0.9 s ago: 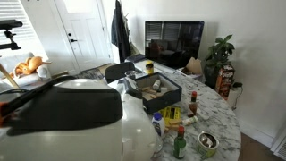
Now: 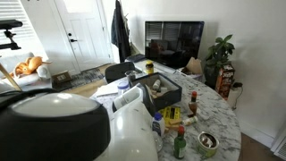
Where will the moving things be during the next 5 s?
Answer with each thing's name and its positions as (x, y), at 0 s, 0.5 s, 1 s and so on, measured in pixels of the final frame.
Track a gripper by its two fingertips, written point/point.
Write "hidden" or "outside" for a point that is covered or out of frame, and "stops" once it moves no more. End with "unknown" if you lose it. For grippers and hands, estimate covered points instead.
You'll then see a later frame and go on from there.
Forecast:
gripper: (132, 97)/(121, 99) (135, 94)/(125, 96) (132, 92)/(122, 94) (135, 92)/(124, 95) (134, 92)/(123, 95) (132, 91)/(122, 92) (131, 89)/(121, 91) (128, 87)/(118, 88) (129, 89)/(117, 92) (130, 88)/(119, 91) (128, 80)/(116, 83)

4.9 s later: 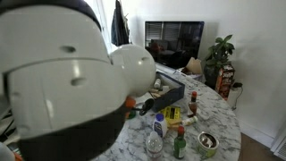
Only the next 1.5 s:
gripper: (129, 82)/(117, 85) (126, 75)/(114, 76) (120, 69)/(107, 69) (115, 73)/(101, 71)

